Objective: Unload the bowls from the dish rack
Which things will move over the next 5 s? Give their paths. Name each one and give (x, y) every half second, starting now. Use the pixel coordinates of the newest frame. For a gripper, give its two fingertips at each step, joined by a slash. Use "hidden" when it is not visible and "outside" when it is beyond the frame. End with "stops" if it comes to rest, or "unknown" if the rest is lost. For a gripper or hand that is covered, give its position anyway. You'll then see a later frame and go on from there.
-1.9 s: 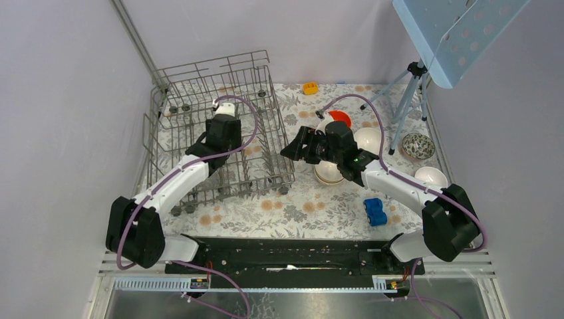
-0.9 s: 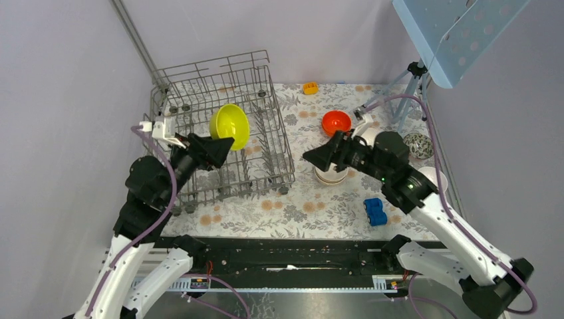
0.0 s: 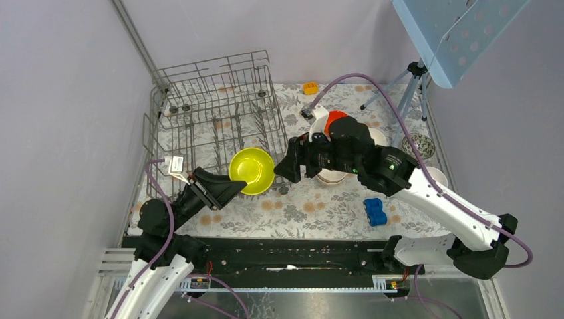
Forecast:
yellow-green bowl: (252, 171) (251, 172) (263, 176) (275, 179) (285, 182) (290, 185) (294, 183) (294, 185) (293, 187) (295, 191) (310, 200)
robot's left gripper: (244, 176)/(246, 180) (244, 178)/(245, 181) (244, 179)/(245, 182) (227, 170)/(239, 173) (226, 169)/(245, 171) (248, 162)/(271, 169) (266, 175)/(285, 184) (275, 181)/(283, 185) (277, 178)/(278, 178) (278, 181)/(278, 181) (263, 180)/(291, 191)
robot's right gripper: (274, 169)/(290, 159) (264, 159)/(276, 151) (264, 163)/(265, 163) (282, 170)/(282, 170) (301, 177)/(301, 177) (306, 181)/(306, 181) (310, 179)/(310, 179) (312, 182)/(312, 182) (308, 184)/(311, 183) (310, 184)/(311, 183) (324, 192)/(324, 192)

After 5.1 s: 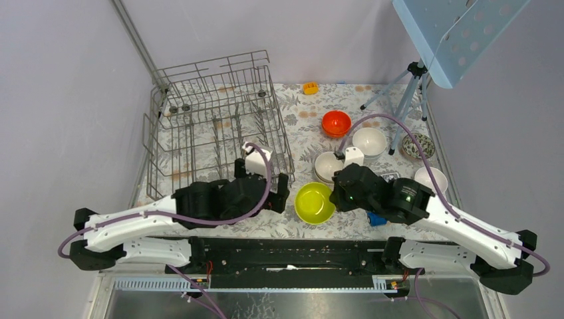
yellow-green bowl: (316, 203) (322, 214) (315, 213) (315, 209) (315, 206) (311, 209) (313, 211) stops
robot's left gripper: (260, 181)/(288, 191) (242, 189)/(267, 195) (242, 198)/(266, 200) (241, 199)/(265, 199) (228, 199)/(252, 198) stops
robot's right gripper: (331, 197)/(331, 197) (343, 213)/(343, 213) (331, 212)/(331, 212) (332, 210)/(332, 210) (332, 207)/(332, 207) (328, 209)/(328, 209) (328, 211)/(329, 212) (326, 212)/(330, 212) (328, 213)/(331, 213) (325, 214)/(326, 214) (320, 208)/(331, 208)

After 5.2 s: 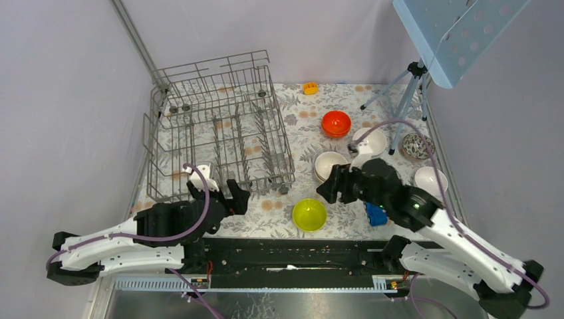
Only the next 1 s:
robot's left gripper: (222, 192)/(248, 192) (221, 178)/(248, 170) (219, 161)/(251, 159)
robot's right gripper: (316, 189)/(333, 185) (319, 173)/(338, 166) (310, 143)/(336, 143)

